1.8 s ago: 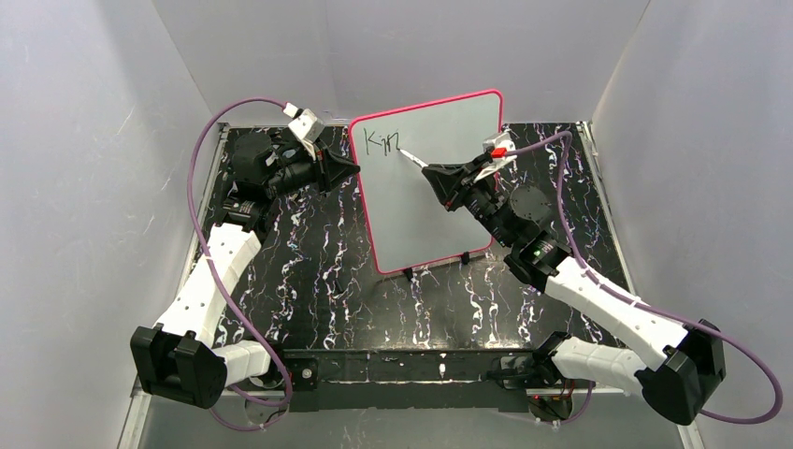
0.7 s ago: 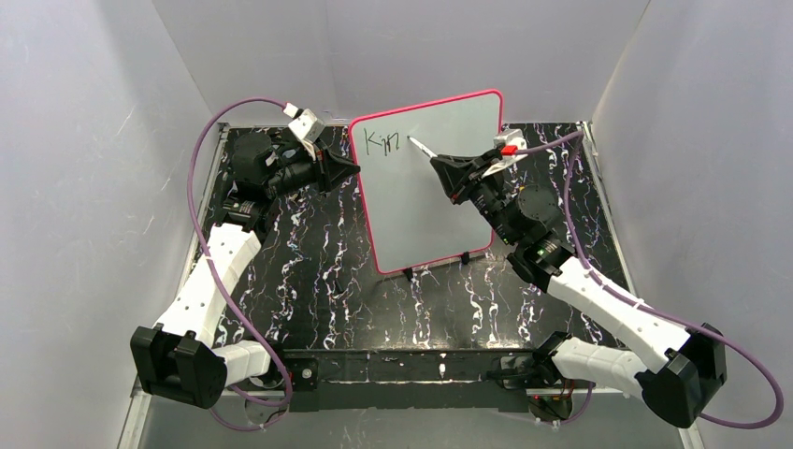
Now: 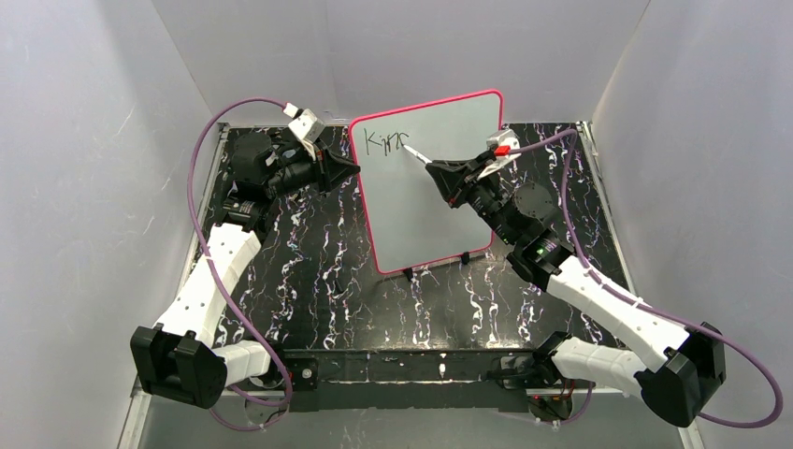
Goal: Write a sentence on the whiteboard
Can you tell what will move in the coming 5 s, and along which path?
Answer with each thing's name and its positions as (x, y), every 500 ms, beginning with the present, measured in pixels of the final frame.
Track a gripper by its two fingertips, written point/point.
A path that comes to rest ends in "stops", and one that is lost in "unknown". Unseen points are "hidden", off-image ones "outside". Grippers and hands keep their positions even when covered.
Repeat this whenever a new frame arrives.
white marker pen: (421, 158) (425, 156) (427, 140) (426, 149) (428, 156) (430, 159) (432, 154) (433, 151) (434, 154) (435, 150) (440, 150)
robot's right gripper: (430, 163)/(433, 161) (433, 162)/(436, 160) (435, 147)/(439, 145) (435, 154)/(439, 152) (436, 165)/(440, 163) (439, 167)/(443, 165) (441, 160)/(445, 158) (439, 159)/(443, 157) (442, 157)/(446, 155) (442, 160)/(446, 159) (448, 153)/(452, 151)

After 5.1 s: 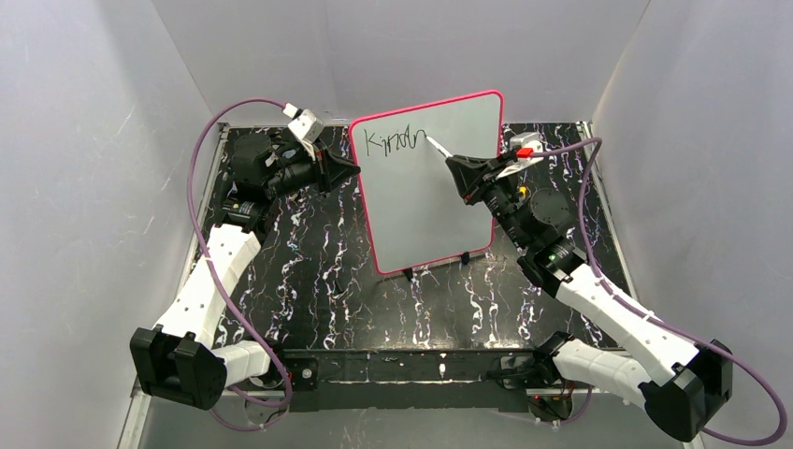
white marker pen: (442, 151) (441, 159) (442, 155) (453, 150) (449, 149) (444, 152) (445, 158) (448, 156) (445, 156) (448, 153) (461, 145)
robot's right gripper: (450, 157)/(454, 156) (450, 167)/(453, 166) (450, 162)/(454, 161) (460, 158)/(464, 157) (456, 156)/(460, 155) (451, 158)/(455, 156) (454, 165)/(458, 163) (456, 164)/(460, 162) (452, 164)/(456, 163) (456, 160)/(460, 158) (467, 154)/(471, 153)

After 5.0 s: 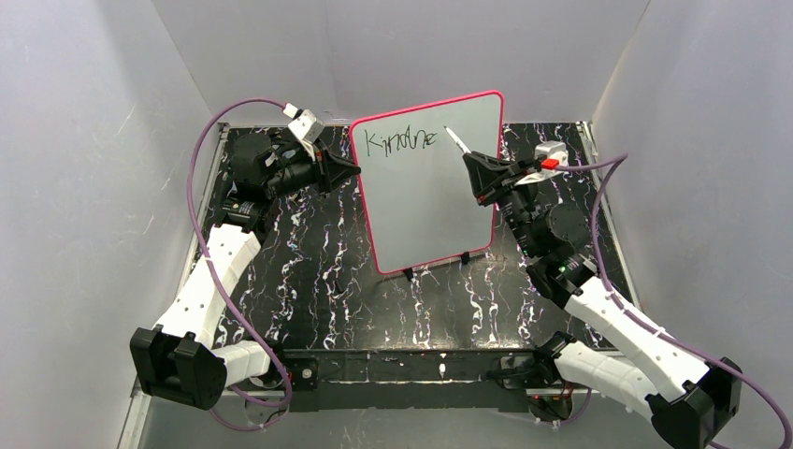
white marker pen: (461, 145) (460, 144) (456, 151) (459, 156) (452, 162) (463, 151) (464, 147) (465, 146) (465, 151) (463, 157) (459, 160)
robot's right gripper: (468, 154)/(472, 152) (466, 152)/(470, 151) (463, 157)/(467, 156) (467, 164)/(471, 163) (457, 169)/(461, 168) (472, 159)/(476, 158) (471, 155)/(475, 154) (469, 153)/(473, 152) (472, 158)/(477, 158) (468, 165)/(473, 165) (463, 170)/(467, 169)

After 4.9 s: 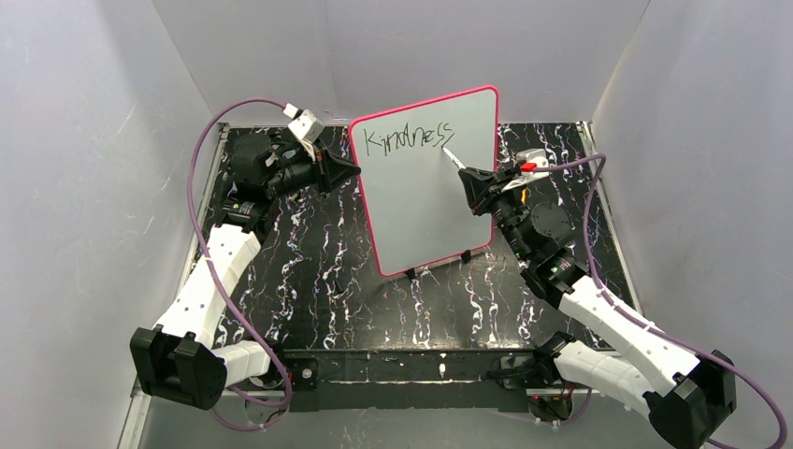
white marker pen: (456, 162) (467, 154) (477, 145) (480, 148) (482, 154) (483, 147) (485, 149) (486, 149) (490, 144) (493, 144) (484, 159)
robot's right gripper: (463, 169)/(467, 168) (474, 168)/(478, 167) (486, 151)/(490, 150) (487, 152)/(491, 151) (486, 163)/(490, 162) (488, 153)/(493, 152) (490, 153)/(495, 152) (490, 159)/(495, 159) (491, 151)/(496, 150) (496, 152)/(501, 152) (495, 163)/(500, 163)

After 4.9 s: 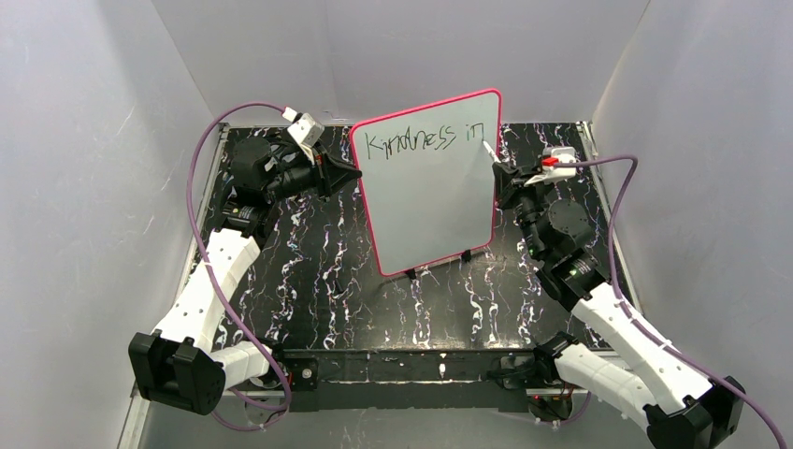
white marker pen: (493, 156) (423, 177) (402, 186) (395, 190) (398, 190) (400, 190) (399, 202) (401, 203) (402, 193) stops
robot's right gripper: (497, 163)/(501, 163) (430, 182)/(433, 180) (404, 193)/(407, 191) (403, 195)/(406, 193) (407, 199)/(410, 197) (409, 192)/(412, 190) (406, 211)/(410, 209) (411, 206)/(415, 204) (414, 196)/(417, 194) stops

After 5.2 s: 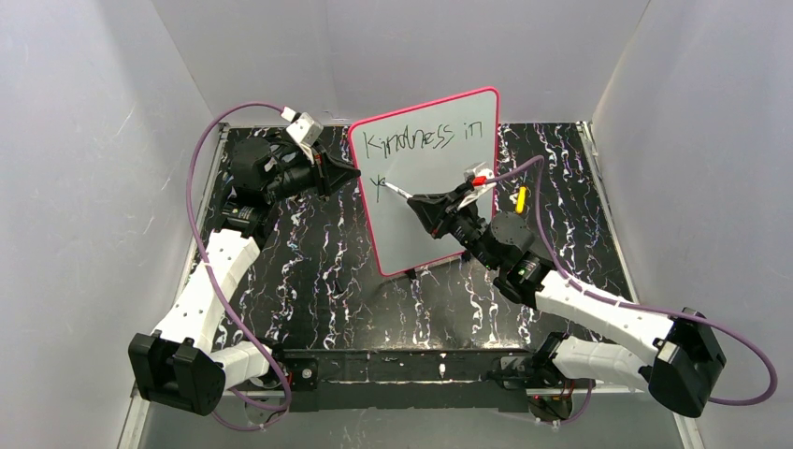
white marker pen: (403, 193) (406, 190) (411, 195) (414, 193) (415, 189) (417, 190) (420, 193) (421, 187) (426, 186) (427, 192) (428, 198)
robot's right gripper: (411, 197)/(414, 195) (418, 193)/(422, 191) (417, 197)/(421, 195) (422, 202)/(425, 201) (424, 192)/(428, 190) (425, 203)/(429, 201) (428, 200)/(431, 198) (428, 190)/(431, 189) (434, 193)/(438, 191) (434, 200)/(438, 199) (435, 202)/(438, 201)

